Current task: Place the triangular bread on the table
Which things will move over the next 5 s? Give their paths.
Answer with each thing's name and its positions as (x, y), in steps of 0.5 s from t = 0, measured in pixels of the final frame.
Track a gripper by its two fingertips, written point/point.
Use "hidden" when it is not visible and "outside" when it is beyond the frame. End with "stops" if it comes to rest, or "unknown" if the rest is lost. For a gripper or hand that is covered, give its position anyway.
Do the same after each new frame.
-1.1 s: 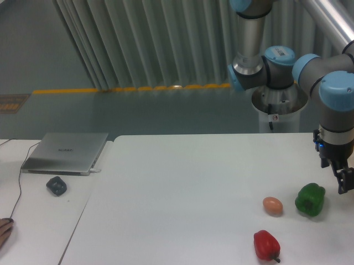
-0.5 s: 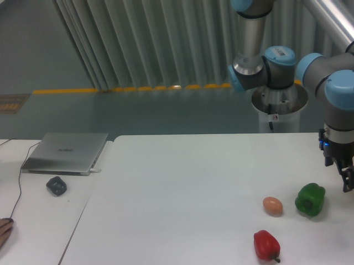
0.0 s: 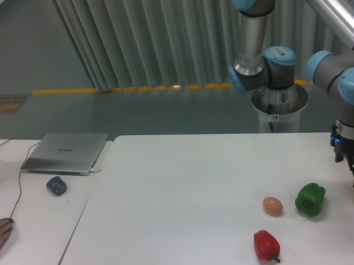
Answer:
gripper: outside/(337, 162) outside outside outside outside outside outside outside outside outside outside

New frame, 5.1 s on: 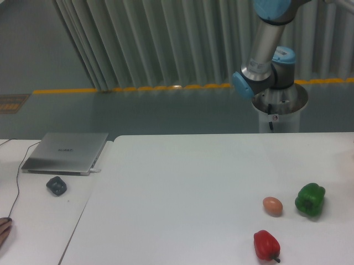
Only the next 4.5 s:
triangular bread: hidden hidden (348, 174) (345, 199) (346, 219) (350, 244) hidden hidden hidden hidden
gripper: outside outside outside outside/(353, 190) outside outside/(344, 199) outside/(343, 196) outside/(337, 184) (353, 190)/(329, 170) (334, 172)/(313, 151)

